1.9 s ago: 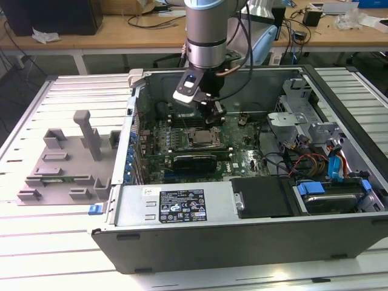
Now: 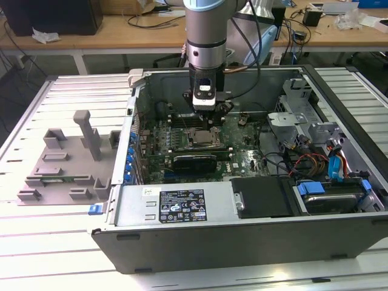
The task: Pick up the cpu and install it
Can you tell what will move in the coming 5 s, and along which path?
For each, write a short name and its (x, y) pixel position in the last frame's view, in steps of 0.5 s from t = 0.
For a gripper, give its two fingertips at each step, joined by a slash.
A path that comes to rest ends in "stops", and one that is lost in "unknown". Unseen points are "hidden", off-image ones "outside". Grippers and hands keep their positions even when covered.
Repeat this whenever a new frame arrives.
gripper: (208, 129)/(208, 129) (208, 129)/(208, 129) (208, 129)/(208, 129) (209, 130)/(208, 130) (209, 130)/(209, 130) (209, 130)/(209, 130) (209, 133)/(209, 133) (206, 135)/(206, 135) (203, 135)/(203, 135) (203, 133)/(203, 134) (198, 134)/(197, 134)

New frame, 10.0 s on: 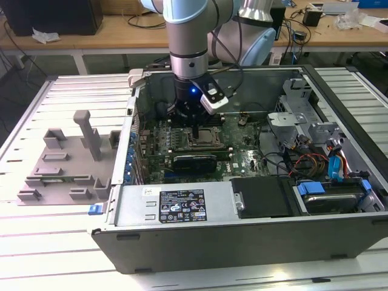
gripper: (196, 136)/(196, 136) (196, 133)/(196, 133) (196, 132)/(196, 132) (201, 131)/(200, 131) (204, 131)/(203, 131) (204, 128)/(204, 128) (204, 124)/(204, 124) stops

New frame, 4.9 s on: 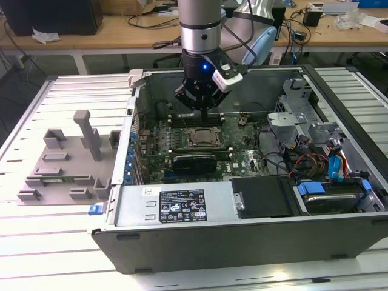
thin hooked metal socket lever: (184, 122) (184, 122) (184, 122) (184, 122) (184, 122) (184, 122) (184, 122) (185, 122) (188, 121) (196, 122) (199, 122)
gripper: (205, 121)/(204, 121) (202, 121)/(202, 121) (200, 121)/(199, 121) (189, 122)/(189, 122) (181, 122)/(181, 122) (174, 118)/(174, 118) (173, 112)/(173, 112) (176, 112)/(175, 112) (185, 112)/(185, 112) (192, 112)/(192, 112) (192, 113)/(192, 113)

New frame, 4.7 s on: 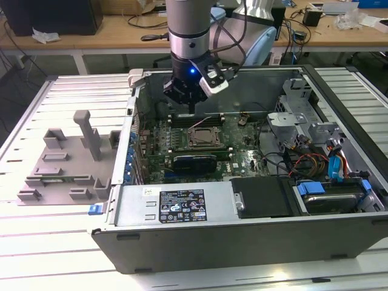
gripper: (192, 112)/(192, 112) (193, 114)/(193, 114) (195, 117)/(195, 117) (197, 120)/(196, 120) (200, 120)/(200, 120) (201, 120)/(201, 120) (204, 121)/(204, 121) (205, 121)/(204, 122) stops

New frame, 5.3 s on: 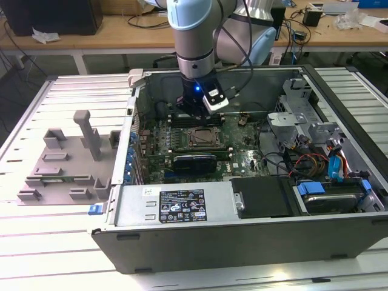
gripper: (205, 125)/(205, 125) (204, 125)/(204, 125) (205, 126)/(205, 126) (205, 126)/(205, 126) (206, 126)/(205, 126) (207, 126)/(207, 126) (207, 126)/(207, 126) (207, 123)/(207, 123) (208, 124)/(208, 124) (208, 131)/(208, 131) (206, 134)/(206, 134)

